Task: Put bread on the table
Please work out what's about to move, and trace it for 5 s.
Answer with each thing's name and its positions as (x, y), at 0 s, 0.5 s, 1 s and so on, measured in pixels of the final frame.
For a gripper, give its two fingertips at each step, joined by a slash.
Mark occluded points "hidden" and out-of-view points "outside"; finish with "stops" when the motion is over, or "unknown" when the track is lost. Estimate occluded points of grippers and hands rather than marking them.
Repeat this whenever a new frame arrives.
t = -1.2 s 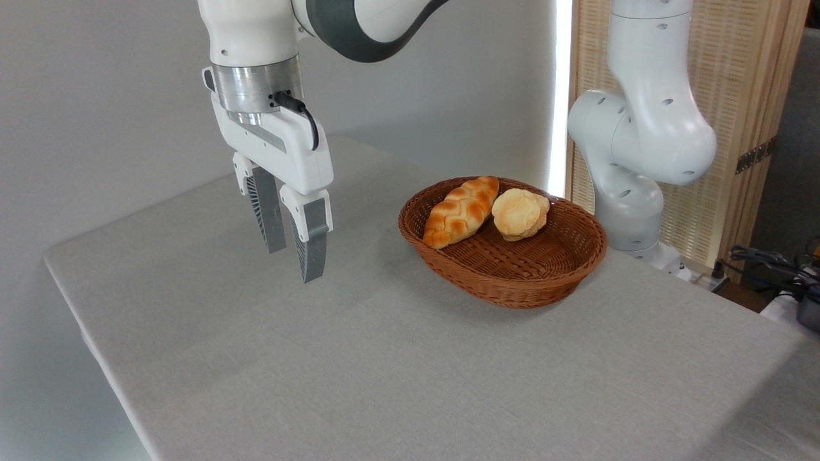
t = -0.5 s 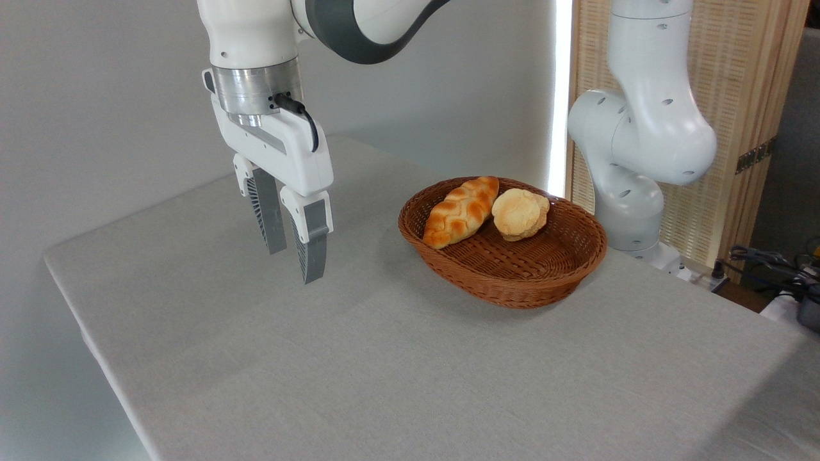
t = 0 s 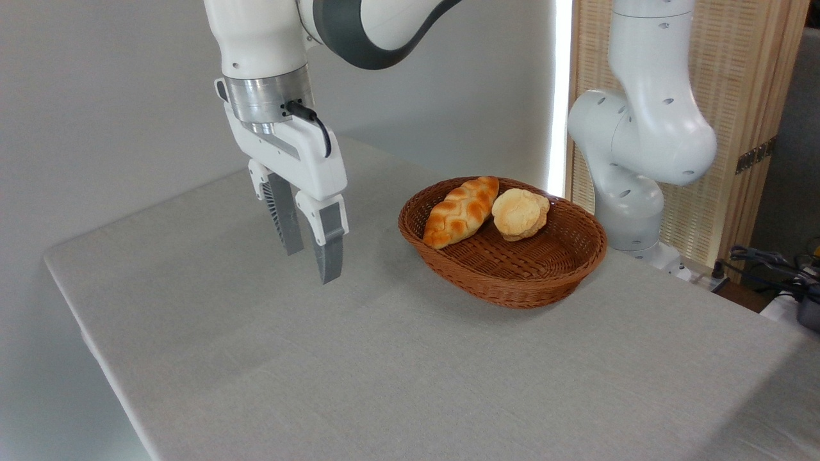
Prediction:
robot gripper: (331, 280)/(293, 252) (369, 254)/(334, 226) (408, 228)/(375, 199) (442, 209)/(410, 179) (454, 216)/(423, 187) (467, 223)/(437, 194) (471, 229)/(448, 204) (469, 229)/(455, 212) (467, 228)/(455, 214) (463, 223)/(453, 209) (461, 204)/(450, 192)

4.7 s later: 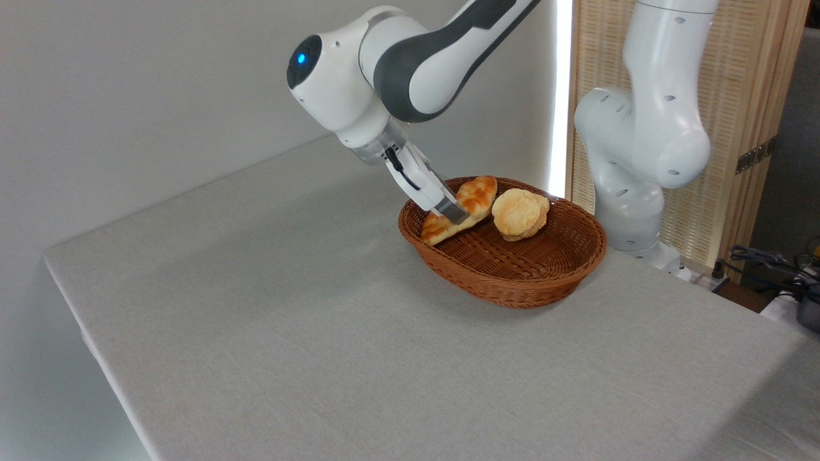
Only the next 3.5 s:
long braided bread: (460, 210) (457, 188) (433, 170) (354, 207) (338, 271) (328, 312) stops
robot gripper: (461, 219)/(451, 206) (461, 195)/(450, 182) (437, 175)/(427, 164) (363, 213)/(352, 200) (347, 261)/(331, 240) (334, 289)/(311, 259) (300, 266)/(273, 233) (282, 248)/(247, 222)

